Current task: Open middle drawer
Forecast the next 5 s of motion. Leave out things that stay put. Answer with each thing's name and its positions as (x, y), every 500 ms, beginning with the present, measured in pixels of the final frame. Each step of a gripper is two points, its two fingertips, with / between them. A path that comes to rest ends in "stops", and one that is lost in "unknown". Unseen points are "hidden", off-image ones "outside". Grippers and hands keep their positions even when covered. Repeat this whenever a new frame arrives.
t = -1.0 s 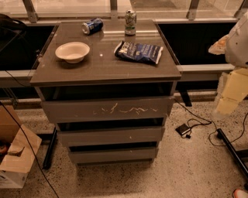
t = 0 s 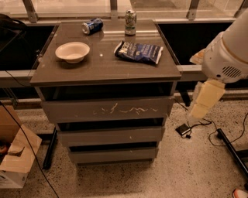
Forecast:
robot gripper: (190, 60)/(192, 120) (184, 67)/(184, 122) (176, 76)/(175, 129) (159, 96)/(151, 143) (153, 104)/(143, 146) (149, 109)/(138, 147) (146, 113)/(134, 148) (142, 119)/(128, 151) (140, 123)/(125, 151) (138, 123)/(124, 147) (135, 126)/(125, 143)

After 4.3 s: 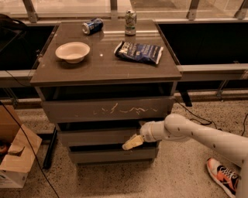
gray cabinet drawer: (111, 134) (111, 135) (111, 137) (111, 138) (111, 139) (111, 140) (111, 139) (111, 139) (111, 139) (111, 139) (111, 143)
robot gripper: (139, 122)/(124, 148) (136, 125)/(125, 144) (133, 128)/(126, 140) (130, 130)/(126, 138) (129, 132)/(125, 139) (128, 133)/(125, 139) (128, 131)/(125, 138) (134, 127)/(121, 145) (134, 128)/(120, 150) (131, 134)/(121, 152) (128, 142)/(125, 151)

